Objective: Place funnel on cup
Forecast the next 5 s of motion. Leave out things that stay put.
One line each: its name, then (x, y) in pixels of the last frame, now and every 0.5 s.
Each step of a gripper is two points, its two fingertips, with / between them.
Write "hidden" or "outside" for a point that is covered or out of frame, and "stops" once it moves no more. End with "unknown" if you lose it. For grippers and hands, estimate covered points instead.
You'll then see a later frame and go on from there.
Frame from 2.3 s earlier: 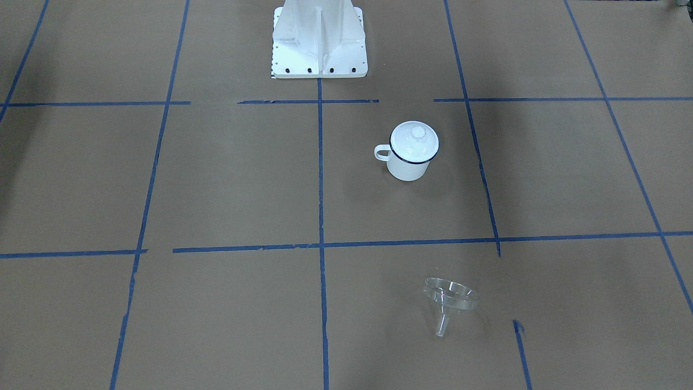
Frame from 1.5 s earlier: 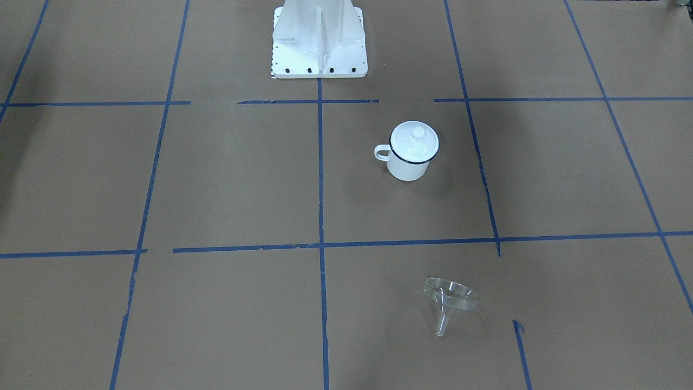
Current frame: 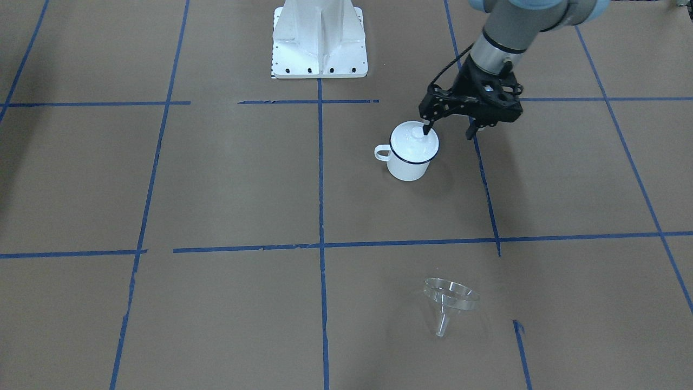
white round lid: (414, 140) (414, 140) (414, 140) (414, 140) (414, 140) (414, 140) (434, 135) (475, 126) (480, 129) (474, 136) (469, 141)
robot's left gripper: (467, 138)/(427, 133) (428, 126)/(389, 128) (434, 130)/(395, 132) (434, 130)/(396, 132) (437, 132)/(400, 134) (432, 133)/(404, 135) (429, 135)/(414, 136) (483, 119)/(467, 117) (499, 134)/(485, 132) (481, 136)/(468, 134) (477, 139)/(464, 137)

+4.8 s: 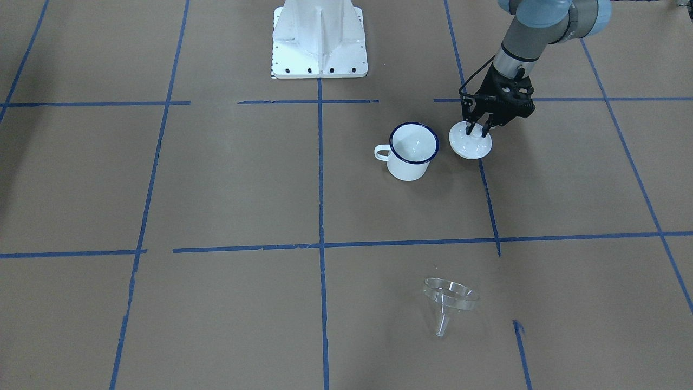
clear funnel: (449, 299) (449, 299) (449, 299) (449, 299) (449, 299) (449, 299) (449, 299) (449, 299) (450, 298) (449, 263) (446, 204)
robot's left gripper: (478, 137)/(465, 135) (474, 140)/(462, 138) (478, 140)/(456, 137) (503, 148)/(467, 144) (471, 185)/(447, 187) (441, 244)/(425, 260) (445, 276)/(432, 294) (456, 299)/(448, 314) (452, 310)/(451, 311) (423, 280)/(422, 281) (414, 192)/(412, 192)

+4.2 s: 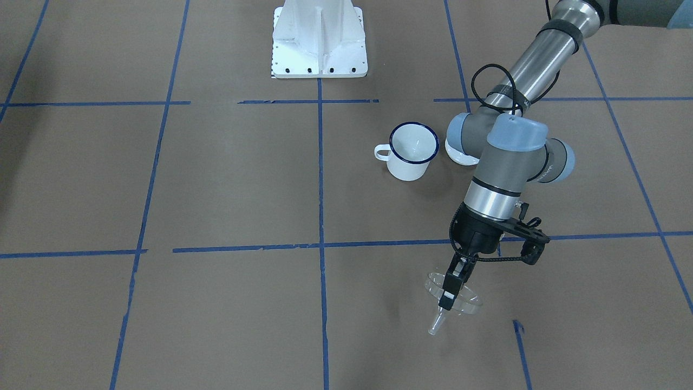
clear funnel: (450, 298) (447, 239) (444, 179) (441, 126) (433, 129) (425, 132) (418, 135) stops
robot's left gripper: (445, 306)/(444, 307) (413, 248)/(412, 249) (412, 159)/(410, 160) (412, 133)/(409, 134) (403, 134)/(401, 135) (396, 141)/(393, 142) (396, 141)/(394, 142) (395, 143)/(391, 144) (406, 138)/(384, 143) (460, 142)/(418, 137) (598, 156)/(554, 140)

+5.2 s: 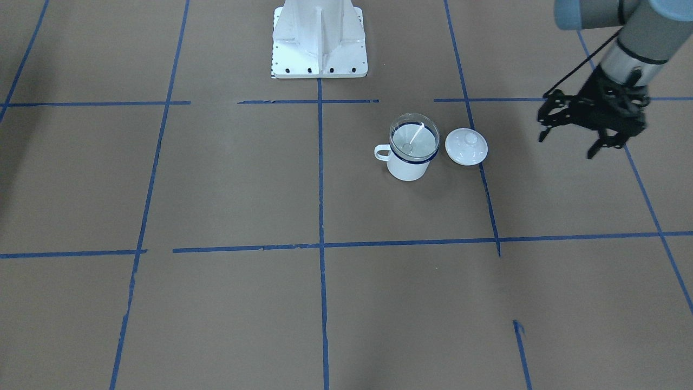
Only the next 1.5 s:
robot's left gripper: (671, 147)/(625, 132) outside/(691, 116) outside outside

